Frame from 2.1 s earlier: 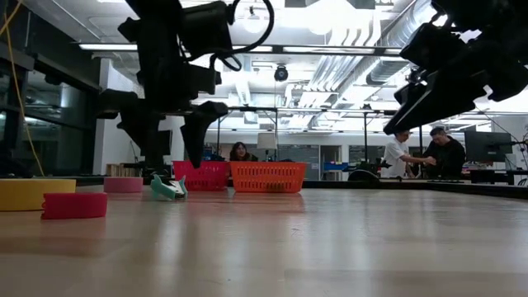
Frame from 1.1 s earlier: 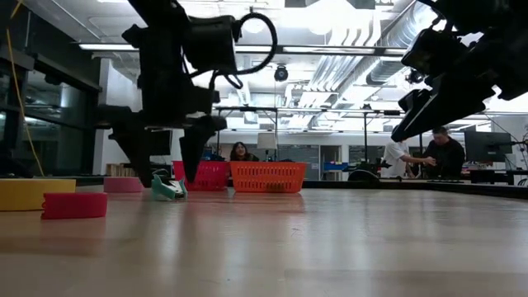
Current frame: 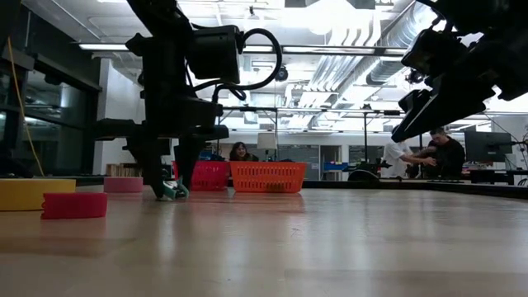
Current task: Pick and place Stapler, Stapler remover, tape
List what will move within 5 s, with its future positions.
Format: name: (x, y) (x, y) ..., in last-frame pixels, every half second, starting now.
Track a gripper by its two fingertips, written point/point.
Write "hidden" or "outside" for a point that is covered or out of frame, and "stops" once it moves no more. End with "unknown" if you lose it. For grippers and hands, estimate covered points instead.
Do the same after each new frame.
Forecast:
teal staple remover: (173, 189) (178, 189) (194, 164) (212, 134) (215, 134) (211, 140) (206, 147) (204, 152) hidden hidden hidden
robot's left gripper: (181, 192)/(159, 196) (177, 193)/(165, 195) (187, 179)/(176, 182) (211, 137)/(203, 139) (210, 134)/(205, 138) (212, 144)/(212, 146) (204, 154)/(206, 155) (203, 157)/(206, 158) (202, 157)/(208, 158) (202, 157)/(207, 158) (199, 145)/(204, 147)

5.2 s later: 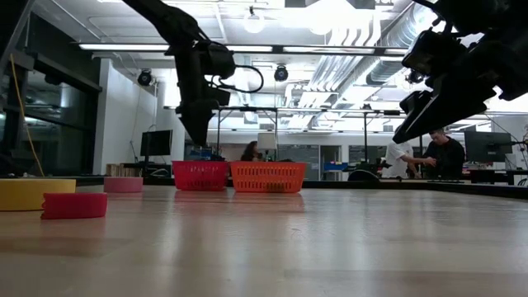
pink tape roll: (123, 185) (123, 185) (123, 185) (123, 185) (123, 185) (123, 185) (123, 185) (123, 185) (136, 176) (148, 166) (161, 152)
robot's left gripper: (196, 144)/(202, 146) (195, 141)/(199, 143) (179, 129)/(178, 129) (164, 133)/(164, 133) (131, 160)/(135, 163) (128, 167)/(136, 171) (125, 181)/(133, 186) (126, 186)/(129, 188) (130, 186)/(131, 187) (153, 167)/(153, 168) (153, 163)/(154, 164)
robot's right gripper: (406, 136)/(395, 141) (408, 137)/(396, 142) (414, 141)/(401, 146) (422, 146)/(408, 152) stops

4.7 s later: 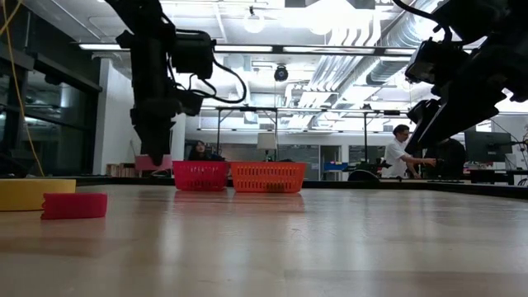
pink tape roll: (153, 163) (167, 144) (180, 126) (188, 124) (197, 121) (224, 98) (259, 61) (296, 4) (297, 16) (299, 23) (299, 27)
robot's left gripper: (156, 164)/(157, 164) (157, 154)/(157, 154) (182, 128)/(183, 128) (186, 125)/(187, 125) (196, 123)/(196, 123) (223, 111)/(224, 111) (266, 58)/(266, 56) outside (297, 2)/outside (300, 16)/(299, 13) (300, 21)/(299, 18)
robot's right gripper: (419, 146)/(408, 152) (419, 146)/(407, 152) (419, 146)/(407, 152) (404, 145)/(396, 148) (373, 122)/(370, 122) (362, 104)/(362, 104) (349, 81)/(350, 83) (324, 31)/(327, 33) (315, 13)/(317, 18) (290, 27)/(294, 30) (293, 34)/(299, 35)

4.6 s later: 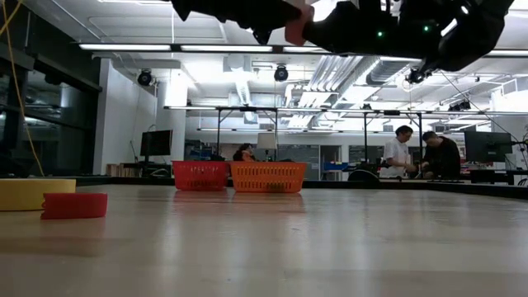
pink tape roll: (299, 25) (299, 27) (297, 34) (292, 58) (287, 81) (281, 110) (276, 143) (273, 159) hidden hidden hidden
robot's left gripper: (300, 16)/(299, 13) (300, 22)/(299, 19) (299, 23)/(299, 21) (296, 38)/(295, 33) (264, 58)/(269, 57) (225, 71)/(229, 76) (198, 96)/(201, 102) (181, 110)/(184, 116) (178, 107)/(182, 111) (174, 109)/(177, 113) (156, 120)/(159, 120)
robot's right gripper: (290, 30)/(295, 33) (294, 35)/(300, 36) (297, 38)/(301, 37) (298, 45)/(299, 45) (286, 85)/(287, 85) (286, 112)/(287, 111) (277, 142)/(277, 142) (277, 162)/(277, 161) (279, 165)/(281, 164) (281, 152)/(283, 151) (297, 121)/(299, 121)

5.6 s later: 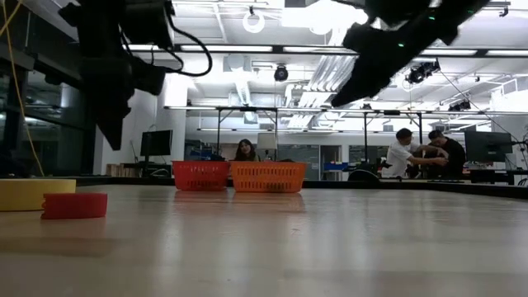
yellow tape roll: (33, 195) (33, 194) (33, 191) (31, 196) (31, 196) (31, 196) (88, 163) (160, 121) (231, 80) (290, 59) (296, 54)
robot's left gripper: (116, 149)/(115, 144) (89, 147)/(83, 140) (56, 178)/(48, 180) (65, 168)/(56, 170) (50, 160)/(39, 155) (35, 179)/(21, 183) (35, 189)/(25, 194) (64, 185)/(62, 186) (229, 77)/(230, 78) (288, 57)/(289, 57) (296, 55)/(297, 55)
robot's right gripper: (330, 103)/(330, 106) (357, 115)/(351, 124) (382, 90)/(368, 104) (394, 82)/(379, 98) (395, 87)/(380, 103) (394, 89)/(380, 105) (395, 90)/(380, 106) (387, 92)/(375, 104) (329, 79)/(326, 83) (307, 68)/(307, 71) (300, 44)/(300, 51)

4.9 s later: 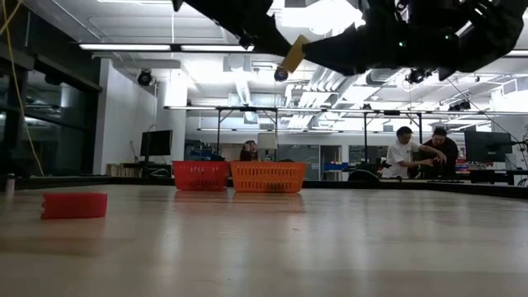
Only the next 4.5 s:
yellow tape roll: (295, 54) (304, 50) (304, 48) (306, 66) (299, 83) (284, 100) (263, 116) (256, 132) (256, 151) (258, 156)
robot's left gripper: (293, 56)/(294, 56) (301, 55)/(302, 55) (301, 54)/(302, 54) (290, 66)/(294, 68) (256, 83)/(261, 90) (234, 90)/(239, 91) (216, 94)/(221, 94) (205, 108)/(211, 108) (202, 112)/(208, 112) (202, 112)/(208, 112)
robot's right gripper: (302, 48)/(302, 54) (298, 38)/(298, 45) (298, 41)/(298, 43) (297, 60)/(297, 61) (291, 90)/(291, 91) (279, 99)/(279, 99) (259, 118)/(260, 119) (240, 139)/(240, 139) (248, 152)/(249, 152) (255, 159)/(256, 159)

